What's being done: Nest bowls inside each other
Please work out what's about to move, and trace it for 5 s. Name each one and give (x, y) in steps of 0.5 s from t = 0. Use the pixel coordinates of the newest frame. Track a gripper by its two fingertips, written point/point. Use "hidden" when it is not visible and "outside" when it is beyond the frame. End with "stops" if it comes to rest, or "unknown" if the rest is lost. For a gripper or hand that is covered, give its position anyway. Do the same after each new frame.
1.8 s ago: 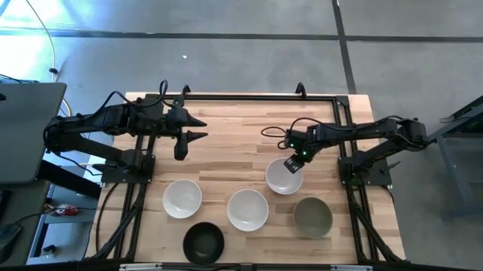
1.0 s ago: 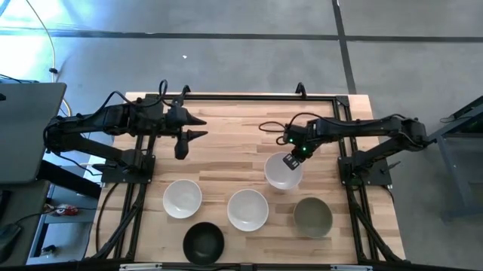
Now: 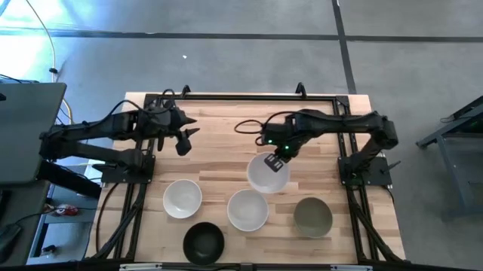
white bowl: (268, 173) (255, 190) (248, 202) (248, 209) stops
robot's left gripper: (197, 121)/(199, 128) (181, 114)/(185, 120) (181, 114)/(184, 120) (182, 113)/(185, 119) (183, 114)/(185, 121) (183, 116)/(186, 122) (184, 116)/(186, 123) (184, 135)/(185, 141) (185, 152)/(185, 158) (178, 165)/(176, 172) (182, 174)/(180, 180)
robot's right gripper: (282, 160)/(282, 160) (267, 174)/(267, 174) (262, 186)/(262, 186) (264, 195)/(264, 195) (264, 198)/(264, 198) (264, 197)/(264, 197) (261, 198)/(264, 196) (258, 191)/(266, 185) (254, 171)/(262, 165) (258, 159)/(265, 151) (268, 143)/(276, 135)

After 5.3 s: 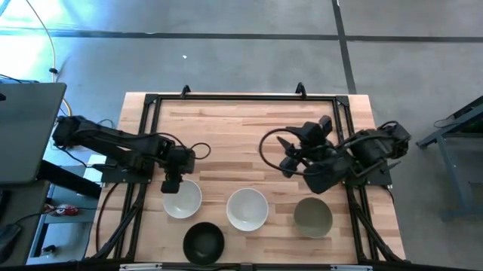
white bowl: (182, 199) (182, 199) (182, 198) (189, 197) (206, 194) (223, 195) (237, 201) (246, 206) (249, 208) (247, 209) (244, 210)
robot's left gripper: (184, 175)/(183, 181) (188, 177)/(187, 182) (188, 180)/(188, 180) (185, 178)/(185, 178) (203, 167)/(203, 167) (227, 174)/(227, 174) (243, 179)/(243, 179) (248, 186)/(248, 186) (251, 185)/(251, 185) (247, 188)/(247, 188) (247, 188)/(247, 188)
robot's right gripper: (278, 137)/(286, 128) (292, 129)/(299, 120) (299, 125)/(306, 117) (299, 126)/(304, 120) (298, 131)/(303, 125) (307, 140)/(311, 133) (311, 141)/(314, 134) (313, 140)/(316, 133) (312, 141)/(315, 134) (312, 144)/(315, 137) (312, 146)/(314, 139)

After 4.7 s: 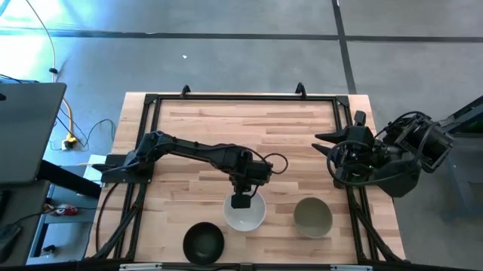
robot's left gripper: (246, 188)/(246, 188) (247, 188)/(247, 188) (248, 188)/(248, 190) (248, 183)/(247, 192) (246, 169)/(245, 178) (242, 159)/(241, 169) (240, 147)/(239, 158) (242, 147)/(241, 157) (242, 149)/(241, 159) (243, 150)/(243, 160) (246, 152)/(246, 162)
robot's right gripper: (312, 144)/(315, 137) (312, 147)/(315, 140) (314, 150)/(316, 143) (312, 157)/(314, 150) (304, 183)/(306, 177) (311, 194)/(315, 190) (327, 205)/(332, 202) (326, 204)/(329, 199) (330, 212)/(332, 207) (325, 205)/(328, 201) (324, 204)/(327, 200)

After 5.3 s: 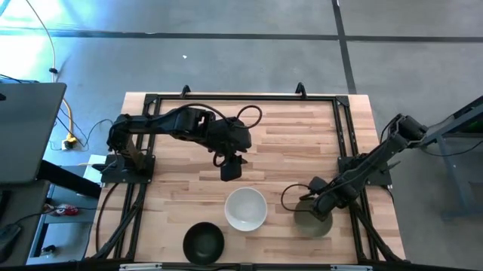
olive green bowl: (313, 217) (314, 215) (308, 213) (302, 210) (286, 203) (262, 205) (246, 206) stops
robot's left gripper: (246, 153)/(246, 162) (246, 153)/(246, 162) (231, 151)/(230, 161) (212, 136)/(211, 146) (199, 142)/(200, 151) (196, 139)/(196, 148) (192, 134)/(193, 143) stops
robot's right gripper: (323, 204)/(326, 200) (322, 201)/(323, 200) (317, 203)/(317, 203) (314, 197)/(314, 197) (303, 189)/(303, 189) (273, 189)/(273, 189) (261, 193)/(261, 193) (263, 193)/(263, 193) (263, 193)/(263, 193) (262, 194)/(262, 194) (263, 197)/(263, 197)

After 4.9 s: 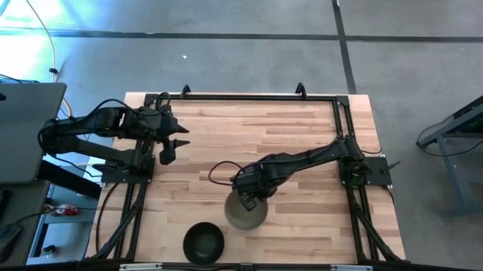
robot's left gripper: (189, 132)/(190, 142) (189, 133)/(190, 142) (189, 135)/(189, 144) (184, 150)/(183, 159) (187, 158)/(186, 166) (190, 178)/(189, 186) (197, 195)/(195, 204) (199, 210)/(197, 219) (201, 216)/(201, 226) stops
robot's right gripper: (262, 195)/(262, 195) (259, 198)/(260, 197) (257, 194)/(263, 190) (262, 172)/(267, 165) (284, 156)/(289, 147) (295, 151)/(299, 141) (299, 144)/(304, 134) stops

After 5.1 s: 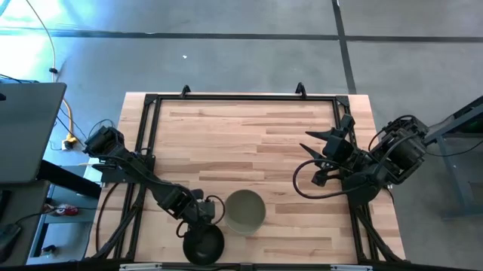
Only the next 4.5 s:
black bowl: (204, 243) (204, 244) (204, 245) (204, 245) (204, 245) (197, 244) (195, 235) (198, 220) (203, 210) (214, 206)
robot's left gripper: (204, 220)/(203, 227) (205, 221)/(204, 227) (207, 221)/(206, 228) (207, 224)/(207, 231) (205, 225)/(205, 229) (201, 226)/(201, 226) (196, 217)/(196, 217) (196, 198)/(196, 198) (205, 188)/(205, 188) (214, 183)/(214, 183)

